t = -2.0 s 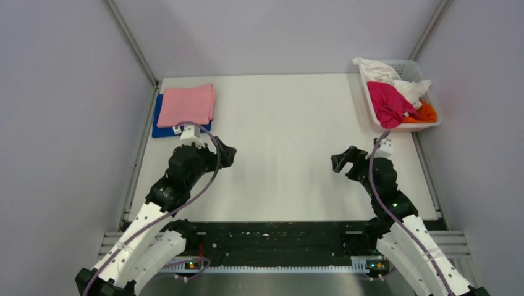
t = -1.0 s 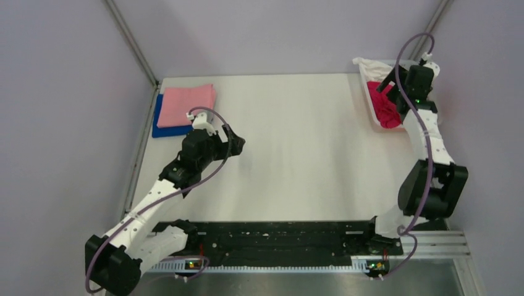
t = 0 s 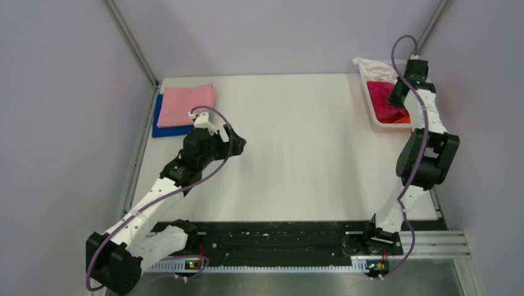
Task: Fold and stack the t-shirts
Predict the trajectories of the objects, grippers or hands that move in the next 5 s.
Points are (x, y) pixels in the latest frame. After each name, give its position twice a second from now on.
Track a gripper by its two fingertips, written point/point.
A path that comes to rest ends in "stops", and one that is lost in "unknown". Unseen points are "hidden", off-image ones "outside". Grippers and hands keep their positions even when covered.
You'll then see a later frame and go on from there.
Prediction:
magenta t-shirt: (389, 101) (413, 35) (311, 95) (287, 155) (287, 155) (289, 155) (287, 128) (278, 139) (285, 156) (287, 159) (287, 159)
robot's left gripper: (224, 144)/(244, 140) (221, 142)/(241, 138) (214, 146)/(234, 140) (211, 156)/(231, 147) (239, 150)/(255, 145) (258, 154)/(259, 154) (255, 129)/(255, 129) (222, 113)/(222, 113) (221, 149)/(243, 144) (251, 190)/(271, 192) (272, 192)/(272, 192)
robot's right gripper: (393, 104)/(393, 104) (434, 9)/(434, 10) (304, 77)/(304, 77) (319, 142)/(339, 147) (311, 140)/(329, 142) (299, 142)/(310, 144) (308, 122)/(308, 122) (320, 117)/(320, 117) (320, 154)/(342, 158) (325, 163)/(344, 169) (313, 153)/(325, 156)

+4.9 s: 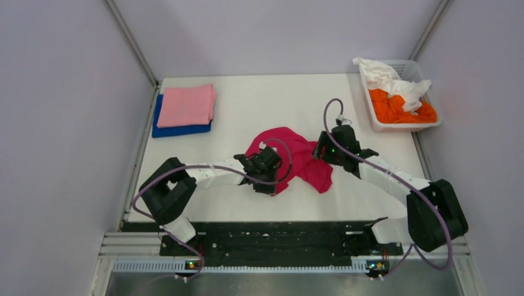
magenta t-shirt: (287, 159) (288, 158) (287, 138) (281, 121) (289, 157) (282, 165) (281, 165) (282, 164) (281, 159) (276, 152) (276, 150)
robot's left gripper: (270, 192)/(274, 193) (260, 181)/(260, 181) (228, 117)/(228, 117) (187, 78)/(187, 78) (199, 67)/(199, 67) (229, 80)/(246, 79) (224, 95)/(245, 89) (249, 179)/(270, 177) (236, 149)/(255, 141) (264, 105)/(280, 98) (252, 124)/(273, 120)
robot's right gripper: (314, 153)/(327, 156) (318, 156)/(318, 156) (327, 102)/(327, 102) (392, 72)/(392, 72) (387, 55)/(387, 55) (324, 78)/(332, 78) (315, 98)/(336, 99) (295, 128)/(314, 129) (293, 146)/(312, 148) (278, 178)/(297, 175) (294, 158)/(315, 159)

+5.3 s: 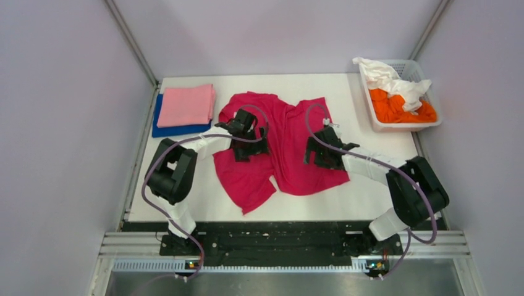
magenta t-shirt: (277, 149) (276, 147) (275, 142) (272, 137) (272, 137) (272, 137) (273, 134) (262, 136) (266, 160) (286, 163) (255, 126)
robot's left gripper: (249, 160)/(269, 154) (243, 157)/(262, 150) (236, 143)/(255, 135) (225, 150)/(246, 143) (222, 189)/(240, 184) (235, 185)/(235, 185) (221, 171)/(221, 171) (125, 93)/(125, 93) (96, 72)/(96, 72) (154, 80)/(154, 80) (143, 68)/(143, 68)
robot's right gripper: (308, 160)/(329, 165) (346, 171)/(365, 185) (326, 169)/(346, 176) (319, 161)/(338, 167) (332, 176)/(345, 182) (330, 183)/(339, 187) (339, 175)/(339, 175) (402, 102)/(402, 102) (460, 99)/(460, 99) (409, 116)/(409, 116) (407, 111)/(407, 111)

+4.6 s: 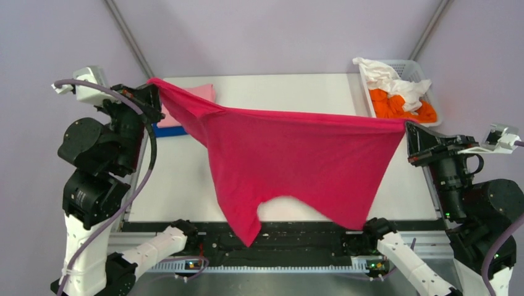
magenta t-shirt: (289, 160) (255, 127) (269, 148) (272, 116) (276, 63) (280, 109) (283, 135) (280, 147) (279, 152) stops
robot's left gripper: (154, 80)/(154, 80) (141, 72)/(141, 72) (126, 68)/(126, 68) (191, 28)/(191, 28) (179, 5)/(179, 5) (219, 152)/(219, 152) (228, 188)/(228, 188) (221, 213)/(221, 213) (212, 210)/(235, 201) (233, 134)/(255, 127) (231, 114)/(249, 107)
robot's right gripper: (409, 119)/(409, 119) (409, 111)/(409, 111) (423, 109)/(423, 109) (367, 56)/(367, 56) (391, 29)/(391, 29) (351, 140)/(351, 140) (351, 172)/(351, 172) (356, 184)/(356, 184) (353, 174)/(372, 190) (340, 143)/(360, 153) (328, 121)/(347, 129)

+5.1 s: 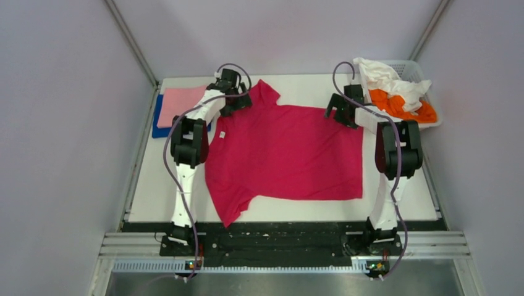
magenta t-shirt: (279, 151) (280, 143) (280, 143) (280, 143) (280, 143) (280, 143) (280, 143) (280, 143) (280, 141) (282, 137) (283, 130)
robot's left gripper: (230, 114)/(248, 106) (218, 112)/(233, 100) (231, 105)/(249, 95) (235, 155)/(255, 148) (230, 167)/(250, 160) (224, 172)/(247, 167) (232, 226)/(246, 222) (247, 220)/(247, 220) (246, 194)/(246, 194) (242, 160)/(242, 160) (239, 134)/(239, 134)
robot's right gripper: (327, 117)/(345, 125) (326, 104)/(344, 111) (333, 117)/(353, 124) (325, 160)/(345, 169) (338, 180)/(358, 192) (348, 172)/(367, 187) (355, 176)/(369, 190) (355, 181)/(366, 192) (358, 183)/(359, 183) (358, 171)/(358, 171) (358, 156)/(358, 156)

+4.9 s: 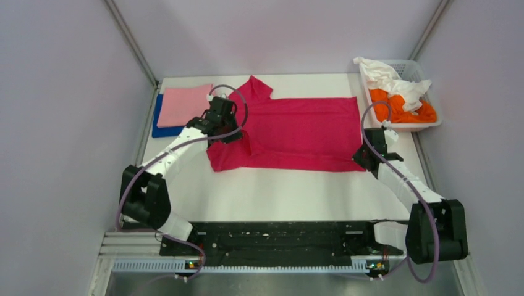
magenta t-shirt: (283, 131) (283, 128) (283, 126) (283, 126) (283, 127) (281, 148) (279, 160) (279, 160) (277, 161) stops
robot's left gripper: (240, 136)/(240, 136) (238, 121)/(238, 121) (239, 110)/(255, 113) (224, 113)/(245, 112) (219, 145)/(239, 139) (208, 180)/(227, 170) (200, 187)/(221, 174) (222, 197)/(240, 185) (215, 198)/(233, 185) (209, 197)/(229, 184) (217, 123)/(237, 113)
robot's right gripper: (359, 158)/(359, 158) (356, 141)/(356, 141) (351, 136)/(358, 140) (339, 124)/(359, 133) (315, 138)/(334, 145) (327, 168)/(347, 176) (306, 165)/(327, 162) (249, 175)/(261, 157) (251, 163)/(265, 147) (276, 141)/(297, 134) (317, 122)/(338, 126)

